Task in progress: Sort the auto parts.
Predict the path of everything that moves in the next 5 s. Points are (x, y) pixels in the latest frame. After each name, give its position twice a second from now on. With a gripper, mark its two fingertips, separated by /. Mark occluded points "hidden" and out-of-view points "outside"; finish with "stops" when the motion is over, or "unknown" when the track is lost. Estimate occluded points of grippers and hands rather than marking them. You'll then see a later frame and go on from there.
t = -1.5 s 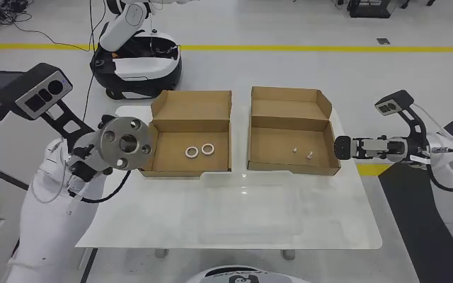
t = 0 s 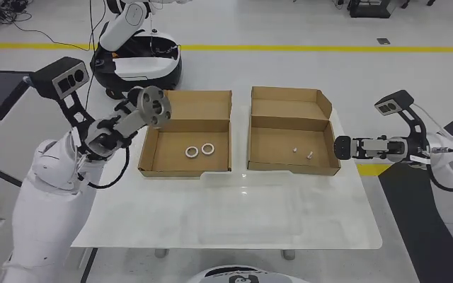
metal flange with bolt holes: (155, 107) (195, 85) (204, 87) (190, 111) (172, 132) (171, 143) (171, 146) (171, 148) (171, 148) hidden hidden
robot's left gripper: (155, 102)/(149, 110) (197, 84)/(196, 89) (207, 82)/(210, 85) (189, 107)/(192, 110) (172, 132)/(175, 135) (170, 139)/(172, 143) (169, 145)/(172, 149) (163, 128)/(178, 153) (181, 113)/(200, 147) (186, 105)/(204, 152) (166, 103)/(181, 154)

